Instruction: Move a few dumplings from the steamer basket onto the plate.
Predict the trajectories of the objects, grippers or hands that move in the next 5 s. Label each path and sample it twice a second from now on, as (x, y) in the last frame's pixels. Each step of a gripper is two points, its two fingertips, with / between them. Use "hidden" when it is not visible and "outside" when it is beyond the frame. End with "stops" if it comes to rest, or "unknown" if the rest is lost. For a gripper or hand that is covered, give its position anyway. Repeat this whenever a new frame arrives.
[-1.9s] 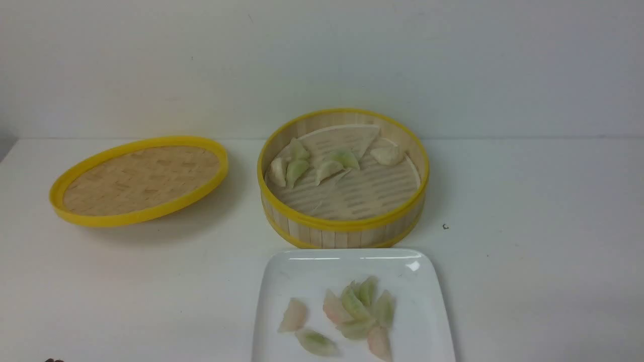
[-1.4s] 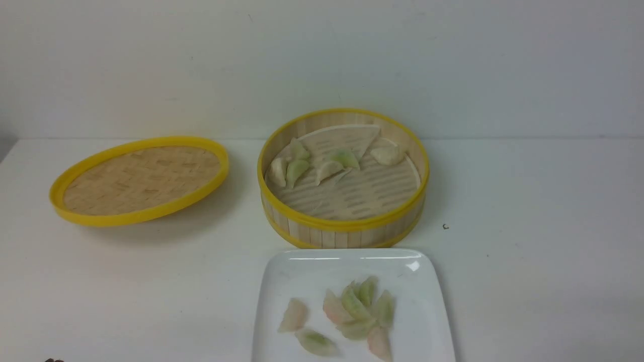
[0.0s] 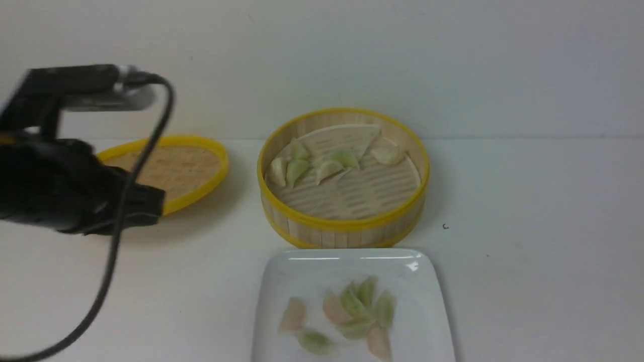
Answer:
white dumpling: (328, 171) (328, 171) (328, 169) hidden hidden hidden (311, 310) stops
green dumpling: (344, 159) (344, 159) (344, 159) (344, 159) (344, 159) (344, 159) (344, 159) (344, 159) hidden hidden (369, 193)
robot's left gripper: (145, 211)/(145, 211) (301, 179)/(301, 179) (318, 155)/(331, 164) (324, 171)/(334, 178) (301, 145)/(314, 152) (309, 298)/(321, 308) (274, 250)/(299, 264) (170, 199)/(170, 199) (154, 265)/(155, 265) (153, 275)/(153, 275) (128, 276)/(129, 276)
robot's right gripper: outside outside outside outside outside outside (556, 214)/(556, 214) (392, 140)/(399, 136) (337, 167)/(357, 151) (352, 165)/(355, 163) (425, 223)/(429, 221)

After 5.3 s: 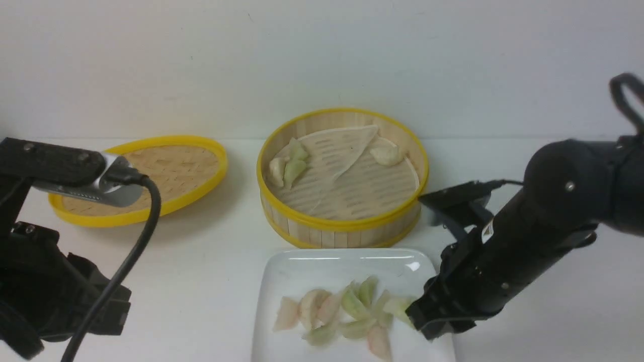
green dumpling: (401, 311) (409, 324) (417, 338) stops
robot's left gripper: (120, 301)/(120, 301) (118, 312)/(119, 312) (147, 268)/(147, 268) (123, 269)/(124, 269) (19, 291)/(20, 292) (13, 299)/(13, 299) outside stops
robot's right gripper: (427, 324)/(434, 321) (423, 299)/(443, 289) outside outside outside outside outside outside outside outside outside

